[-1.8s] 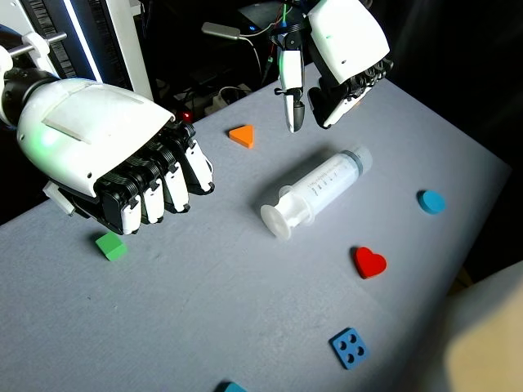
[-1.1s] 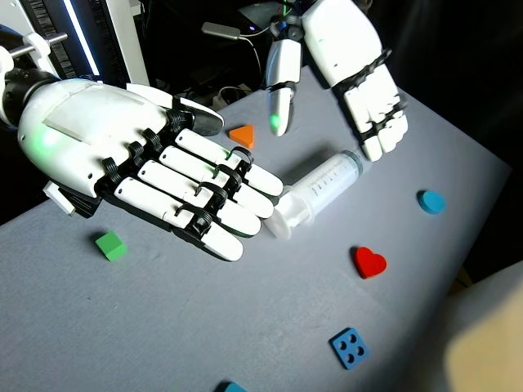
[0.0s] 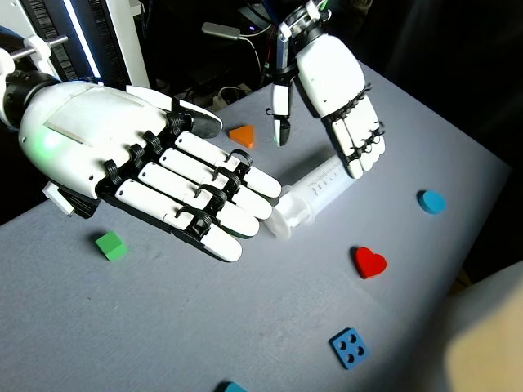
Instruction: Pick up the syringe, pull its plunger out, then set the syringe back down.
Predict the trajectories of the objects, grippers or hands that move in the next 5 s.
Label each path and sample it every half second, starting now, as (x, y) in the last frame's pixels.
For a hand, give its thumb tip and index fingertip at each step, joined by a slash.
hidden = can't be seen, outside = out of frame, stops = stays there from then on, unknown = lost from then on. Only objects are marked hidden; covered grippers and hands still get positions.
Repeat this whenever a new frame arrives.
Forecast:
left robot hand: (220, 127)/(279, 191) (220, 127)/(279, 191) (220, 127)/(279, 191) (221, 127)/(279, 191) (221, 127)/(279, 191) (221, 127)/(279, 192) (221, 127)/(279, 192) (221, 128)/(279, 192) (220, 128)/(278, 193) (221, 126)/(278, 200) (222, 124)/(278, 206)
right robot hand: (280, 145)/(356, 177) (280, 150)/(353, 181) (280, 155)/(350, 185) (279, 161)/(346, 189) (284, 170)/(349, 198) (288, 180)/(352, 207) (291, 187)/(353, 214) (291, 188)/(348, 216) (292, 189)/(343, 218) (290, 187)/(339, 216) (287, 185)/(334, 214)

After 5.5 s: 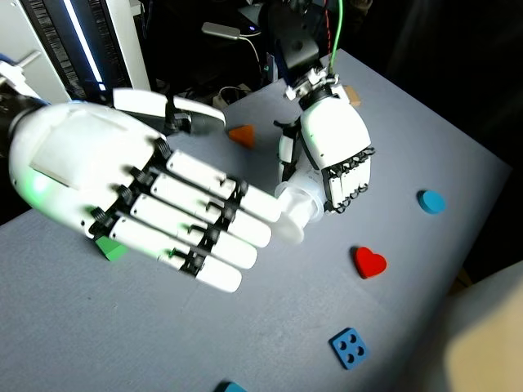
large clear plastic syringe: (315, 182) (314, 173) (312, 168) (310, 169) stops
left robot hand: (223, 122)/(279, 213) (216, 127)/(290, 202) (214, 140)/(296, 202) (221, 166)/(294, 217) (227, 187)/(293, 229) (231, 186)/(298, 233) (236, 185)/(303, 237) (240, 184)/(306, 239) (240, 184)/(306, 234) (243, 186)/(308, 231) (245, 185)/(283, 221)
right robot hand: (285, 183)/(330, 212) (284, 172)/(325, 215) (283, 165)/(320, 216) (281, 164)/(318, 215) (279, 163)/(315, 215) (279, 163)/(315, 215) (279, 163)/(315, 215) (279, 163)/(315, 215) (279, 163)/(315, 215) (281, 162)/(316, 215) (277, 162)/(311, 215)

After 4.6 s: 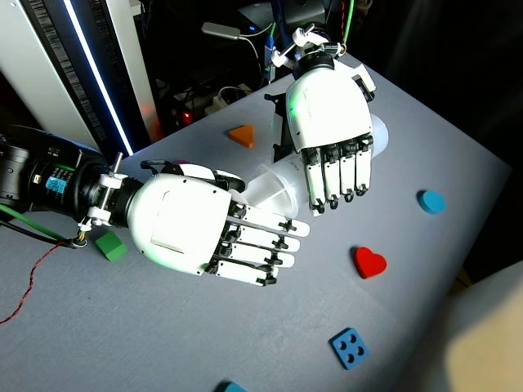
large clear plastic syringe: (310, 168) (306, 167) (304, 169) (301, 173) (297, 179) (293, 184) (292, 185) (292, 184) (292, 184) (292, 189) (292, 194)
left robot hand: (244, 186)/(308, 230) (246, 185)/(277, 219) (244, 180)/(276, 219) (235, 185)/(269, 225) (224, 196)/(258, 236) (213, 208)/(248, 248) (210, 211)/(244, 251) (209, 211)/(242, 252) (208, 212)/(239, 252) (208, 177)/(262, 241) (208, 141)/(284, 229)
right robot hand: (281, 162)/(316, 215) (276, 163)/(310, 216) (274, 161)/(309, 216) (279, 160)/(315, 215) (288, 160)/(325, 212) (299, 159)/(337, 208) (302, 158)/(341, 206) (303, 157)/(342, 203) (305, 155)/(343, 201) (299, 163)/(336, 206) (294, 171)/(329, 212)

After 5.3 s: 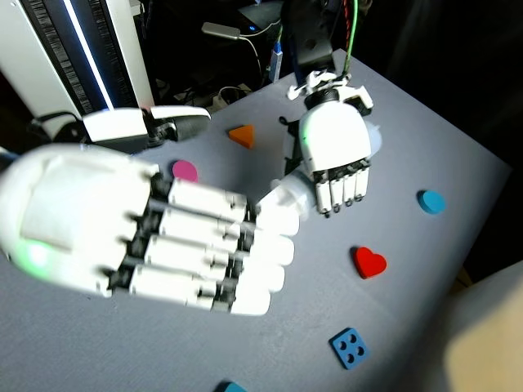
large clear plastic syringe: (293, 198) (288, 203) (283, 209) (283, 212) (283, 214) (268, 220) (261, 222) stops
left robot hand: (208, 119)/(297, 222) (208, 115)/(300, 214) (207, 111)/(302, 205) (207, 112)/(304, 202) (208, 113)/(303, 203) (208, 114)/(303, 202) (208, 114)/(303, 202) (208, 115)/(303, 202) (207, 118)/(297, 207) (205, 121)/(288, 214) (205, 171)/(225, 203)
right robot hand: (291, 176)/(324, 215) (284, 180)/(316, 218) (276, 183)/(307, 220) (275, 186)/(308, 222) (276, 187)/(309, 224) (260, 187)/(307, 237) (249, 186)/(305, 244) (248, 183)/(309, 245) (254, 185)/(320, 242) (265, 190)/(333, 237) (310, 176)/(344, 181)

